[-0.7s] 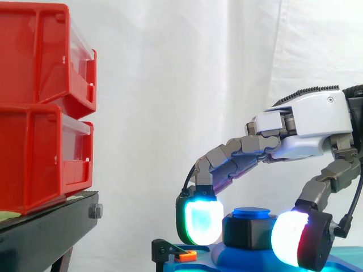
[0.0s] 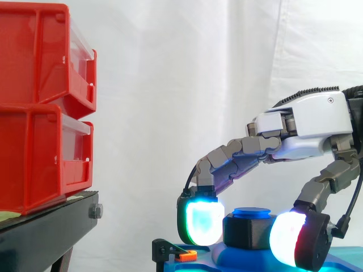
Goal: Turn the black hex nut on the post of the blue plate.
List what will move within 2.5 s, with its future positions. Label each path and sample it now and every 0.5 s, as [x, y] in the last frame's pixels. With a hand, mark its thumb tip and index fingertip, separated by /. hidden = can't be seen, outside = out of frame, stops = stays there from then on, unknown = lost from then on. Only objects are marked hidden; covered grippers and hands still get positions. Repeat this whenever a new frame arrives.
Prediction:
robot hand with glowing fingertips: [282, 254]/[206, 238] [281, 228]/[202, 222] [279, 202]/[197, 206] [289, 172]/[205, 185] [318, 139]/[232, 157] [362, 112]/[269, 135]

